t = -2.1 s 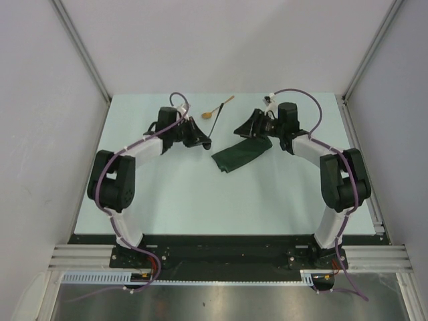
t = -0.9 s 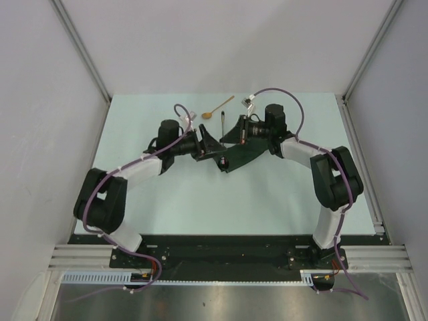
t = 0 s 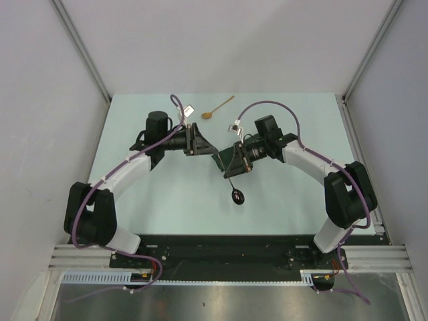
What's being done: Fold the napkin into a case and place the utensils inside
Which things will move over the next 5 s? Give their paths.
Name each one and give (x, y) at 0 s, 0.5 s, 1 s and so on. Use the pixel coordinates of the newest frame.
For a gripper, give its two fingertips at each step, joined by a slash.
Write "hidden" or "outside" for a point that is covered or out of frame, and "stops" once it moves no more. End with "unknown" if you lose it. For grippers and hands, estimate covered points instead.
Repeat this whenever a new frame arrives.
dark metal spoon: (230, 179) (231, 167) (227, 141) (230, 137) (243, 132) (266, 130) (281, 132) (277, 138) (268, 143) (263, 148) (261, 152)
robot's left gripper: (214, 152)/(218, 151) (212, 141)/(212, 141) (201, 125)/(201, 125) (200, 123)/(200, 123) (202, 128)/(205, 126) (223, 154)/(223, 154) (233, 159)/(233, 159) (232, 160)/(232, 160) (224, 165)/(224, 165) (223, 166)/(223, 166) (214, 162)/(214, 162)
robot's right gripper: (224, 176)/(224, 176) (230, 171)/(239, 169) (242, 156)/(249, 159) (249, 148)/(252, 150) (273, 134)/(273, 134) (303, 125)/(303, 125) (302, 125)/(302, 125) (295, 128)/(295, 128) (286, 133)/(286, 133) (280, 137)/(280, 137) (280, 142)/(280, 142)

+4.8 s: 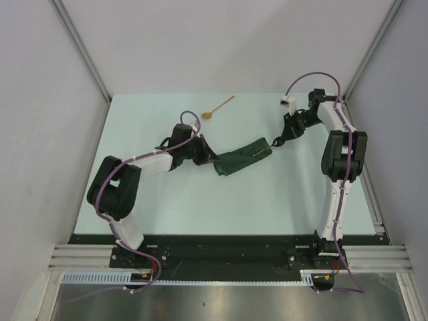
dark metal spoon: (262, 151) (259, 152) (253, 155) (247, 157) stops
robot's left gripper: (219, 159)/(219, 159) (215, 170)/(215, 170) (218, 170)/(218, 170) (219, 170)/(219, 170) (219, 170)/(219, 170) (215, 169)/(215, 169) (199, 141)/(204, 138) (196, 122)/(202, 117) (201, 124)/(205, 117) (204, 117)/(205, 116) (194, 119)/(194, 119)
robot's right gripper: (280, 141)/(280, 141) (278, 142)/(278, 142) (271, 146)/(271, 146) (265, 149)/(265, 149) (259, 151)/(261, 150) (264, 140)/(275, 137) (274, 127)/(292, 128) (266, 130)/(284, 134) (267, 127)/(285, 131) (268, 129)/(281, 132) (251, 119)/(268, 113)

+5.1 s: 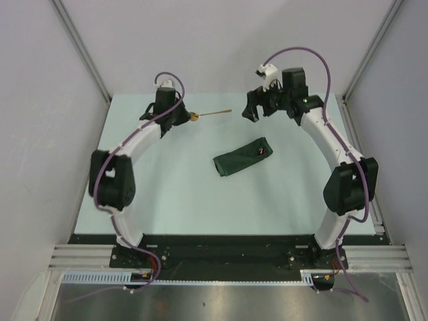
gold spoon: (208, 114) (227, 132) (232, 155) (234, 161) (238, 148) (241, 140) (244, 137) (249, 133) (261, 132) (268, 133) (265, 136)
robot's left gripper: (191, 116)/(191, 116) (205, 129)/(205, 129) (212, 142)/(212, 142) (196, 135)/(212, 142) (220, 153)/(230, 153) (239, 163)/(239, 163) (237, 165)/(237, 165) (234, 158)/(234, 158) (226, 150)/(226, 150) (218, 158)/(218, 158) (217, 160)/(217, 160)
robot's right gripper: (243, 115)/(259, 104) (221, 135)/(224, 125) (213, 147)/(214, 144) (221, 149)/(221, 149) (249, 128)/(249, 128) (250, 121)/(251, 121) (253, 122)/(254, 123) (259, 120)/(259, 120) (281, 121)/(281, 121) (286, 126)/(286, 126) (282, 125)/(282, 125)

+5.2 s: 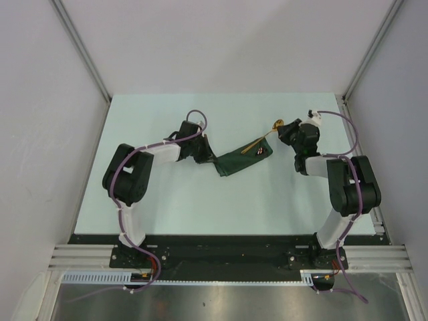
gold spoon: (263, 136) (261, 138) (262, 137) (264, 136) (261, 137) (256, 144) (250, 149) (245, 152) (241, 155) (239, 159) (239, 159)
robot's right gripper: (280, 127)/(280, 127) (276, 129)/(276, 129) (277, 130)/(277, 130) (280, 128)/(280, 128) (274, 130)/(274, 130) (269, 137)/(269, 137) (263, 142)/(263, 142) (257, 145)/(257, 145) (254, 150)/(255, 151) (251, 146)/(259, 153) (261, 140)/(273, 146)

